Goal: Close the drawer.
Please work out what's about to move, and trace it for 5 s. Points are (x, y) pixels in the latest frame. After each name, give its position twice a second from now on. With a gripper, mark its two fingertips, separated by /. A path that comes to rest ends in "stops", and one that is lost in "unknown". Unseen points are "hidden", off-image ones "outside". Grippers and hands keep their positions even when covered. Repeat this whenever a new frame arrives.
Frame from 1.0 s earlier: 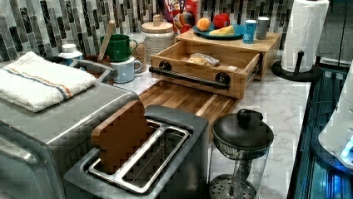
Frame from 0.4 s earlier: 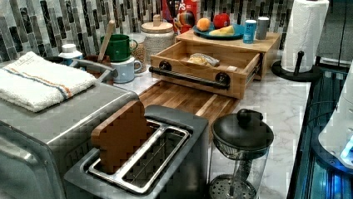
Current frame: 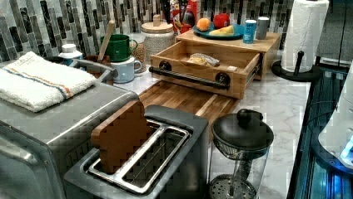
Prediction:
wooden drawer with black handle: (206, 68) (206, 68) (206, 68) (206, 68) (206, 68) (206, 68) (208, 65) (212, 63) (219, 57) (226, 51) (227, 51)
black robot gripper: (167, 16)/(184, 14) (160, 30)/(181, 25) (158, 47)/(169, 42) (164, 70)/(166, 67) (180, 90)/(183, 89) (189, 96)/(191, 95) (192, 89)/(194, 88) (194, 83)/(196, 82) (197, 76)/(199, 75) (204, 69)/(205, 68) (203, 68)/(205, 67)

